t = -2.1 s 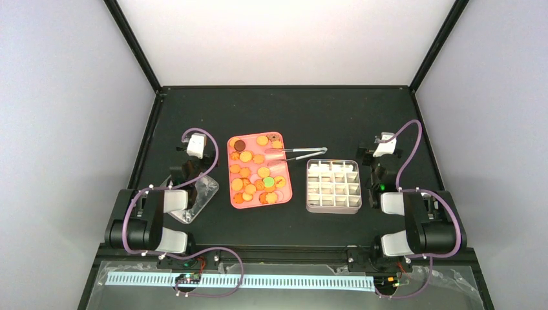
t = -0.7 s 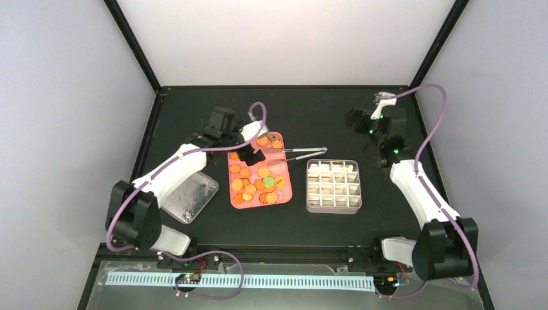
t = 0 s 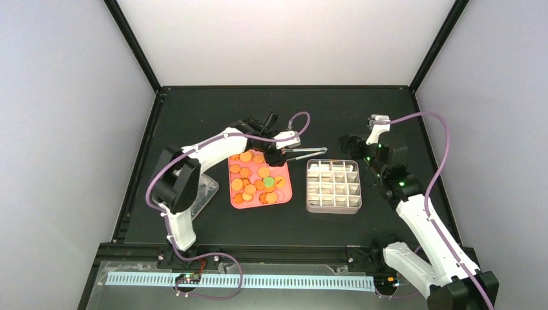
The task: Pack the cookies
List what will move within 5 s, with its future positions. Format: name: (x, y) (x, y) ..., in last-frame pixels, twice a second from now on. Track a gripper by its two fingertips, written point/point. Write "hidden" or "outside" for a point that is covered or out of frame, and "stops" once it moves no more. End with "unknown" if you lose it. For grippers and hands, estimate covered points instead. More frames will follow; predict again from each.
white-handled metal tongs: (295, 154) (295, 154) (294, 154) (292, 154) (288, 155) (286, 156) (287, 153) (285, 146) (277, 137) (272, 138) (280, 144)
robot's left gripper: (284, 146)/(289, 162) (289, 154)/(292, 165) (290, 158)/(290, 158) (288, 156)/(288, 156) (281, 161)/(281, 162) (280, 159)/(282, 166) (281, 163)/(281, 163) (281, 150)/(281, 150) (267, 140)/(267, 140) (265, 151)/(265, 151) (271, 153)/(271, 153)
robot's right gripper: (341, 131)/(366, 132) (344, 131)/(370, 130) (346, 130)/(372, 129) (347, 132)/(372, 130) (347, 132)/(371, 129) (345, 130)/(370, 128) (342, 134)/(365, 131) (339, 134)/(361, 130) (319, 140)/(340, 134) (304, 146)/(316, 132) (300, 146)/(306, 130)

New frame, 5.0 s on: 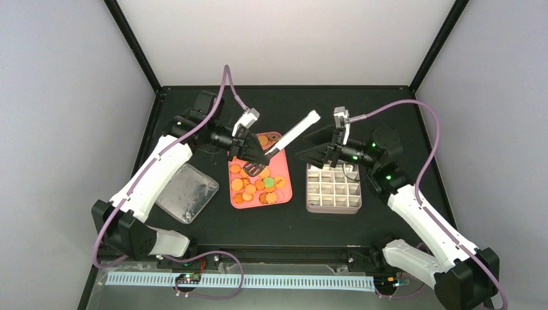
white-handled metal tongs: (280, 144) (281, 140) (281, 140) (280, 145) (279, 145) (279, 146) (279, 146) (280, 147) (286, 149) (280, 149) (269, 151)
robot's left gripper: (271, 152)/(271, 153) (274, 150)/(274, 150) (274, 151)/(274, 151) (273, 154)/(273, 155) (272, 157)/(272, 157) (272, 158)/(272, 158) (272, 158)/(272, 158) (272, 158)/(271, 158) (270, 153)/(271, 160) (226, 136)/(239, 149) (212, 147)/(228, 158)
robot's right gripper: (299, 146)/(305, 130) (285, 139)/(289, 125) (281, 134)/(284, 126) (281, 137)/(285, 130) (280, 138)/(282, 131) (282, 142)/(285, 132) (283, 138)/(286, 129) (283, 130)/(285, 125) (286, 134)/(288, 130) (282, 136)/(286, 132) (245, 136)/(249, 132)

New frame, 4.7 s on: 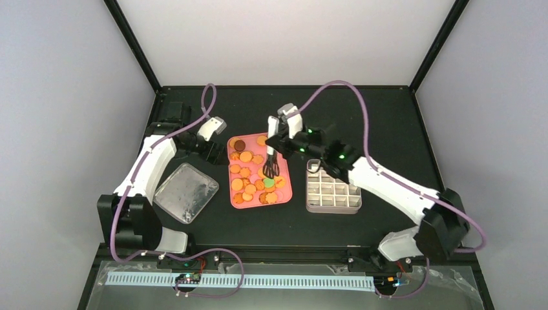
white-handled metal tongs: (271, 148) (266, 154) (261, 160) (258, 166) (260, 171) (264, 172) (299, 144) (316, 140) (317, 144) stops
orange cookie: (259, 184) (259, 184) (259, 184) (259, 184) (259, 185) (261, 184) (292, 156) (312, 153) (315, 158) stops
robot's left gripper: (217, 145)/(232, 156) (209, 146)/(225, 157) (207, 146)/(224, 157) (207, 147)/(223, 157) (208, 147)/(223, 157) (208, 147)/(223, 157) (206, 147)/(222, 158) (206, 153)/(222, 164) (205, 161)/(222, 173) stops
robot's right gripper: (265, 134)/(270, 130) (237, 145)/(242, 140) (243, 151)/(249, 146) (253, 159)/(259, 153) (254, 163)/(258, 159) (259, 162)/(263, 158) (291, 127)/(296, 124) (314, 129)/(319, 126) (313, 132)/(318, 130) (312, 132)/(318, 130) (316, 136)/(321, 133)

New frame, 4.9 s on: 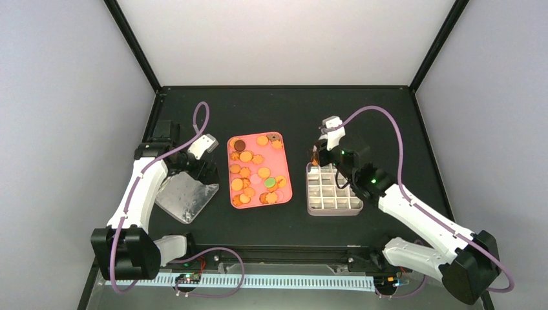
white-handled metal tongs: (319, 147) (322, 147) (319, 152) (319, 152) (304, 152) (284, 167) (276, 177) (276, 179) (280, 172) (312, 151) (326, 152)
round orange cookie: (271, 198) (271, 198) (271, 198) (271, 198) (271, 198) (271, 198) (271, 198) (273, 197) (276, 187) (306, 162) hidden
robot's right gripper: (315, 135)/(320, 133) (319, 136)/(324, 133) (314, 140)/(320, 138) (313, 140)/(320, 137) (298, 143)/(305, 138) (269, 166)/(274, 160) (268, 168)/(275, 162) (270, 171)/(275, 167) (272, 165)/(276, 162) (310, 137)/(315, 135) (324, 140)/(330, 138)

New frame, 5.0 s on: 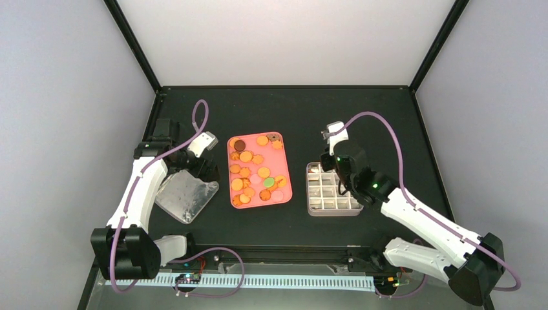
white-handled metal tongs: (327, 152) (326, 153) (326, 153) (326, 153) (325, 152) (326, 151) (311, 156) (282, 170) (264, 179) stops
robot's right gripper: (325, 140)/(330, 138) (325, 142)/(330, 140) (323, 142)/(329, 140) (322, 141)/(329, 138) (321, 141)/(327, 138) (323, 137)/(329, 134) (317, 138)/(324, 135) (273, 163)/(279, 157) (256, 173)/(262, 166) (254, 171)/(261, 164) (252, 170)/(259, 164)

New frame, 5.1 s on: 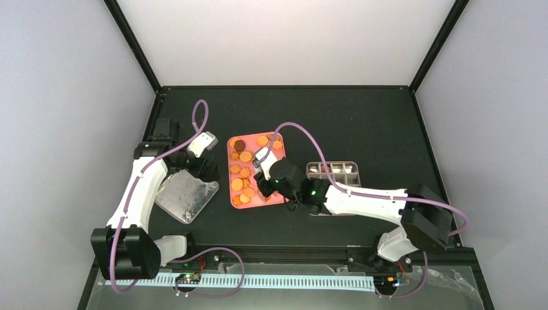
white-handled metal tongs: (259, 179) (256, 178) (254, 174) (241, 172) (229, 171) (227, 175) (225, 179) (224, 178) (225, 171) (249, 169) (265, 156)
robot's left gripper: (205, 157)/(223, 171) (205, 157)/(223, 171) (204, 157)/(222, 170) (192, 158)/(211, 170) (187, 157)/(207, 170) (188, 157)/(207, 169) (188, 157)/(207, 169) (188, 157)/(208, 169) (189, 157)/(208, 169) (192, 157)/(210, 168) (216, 154)/(229, 171)
robot's right gripper: (252, 171)/(258, 165) (249, 165)/(253, 162) (245, 162)/(249, 157) (225, 162)/(231, 155) (220, 164)/(226, 157) (218, 165)/(226, 156) (216, 169)/(223, 161) (216, 171)/(221, 165) (217, 162)/(219, 160) (244, 161)/(246, 159) (262, 143)/(265, 141)

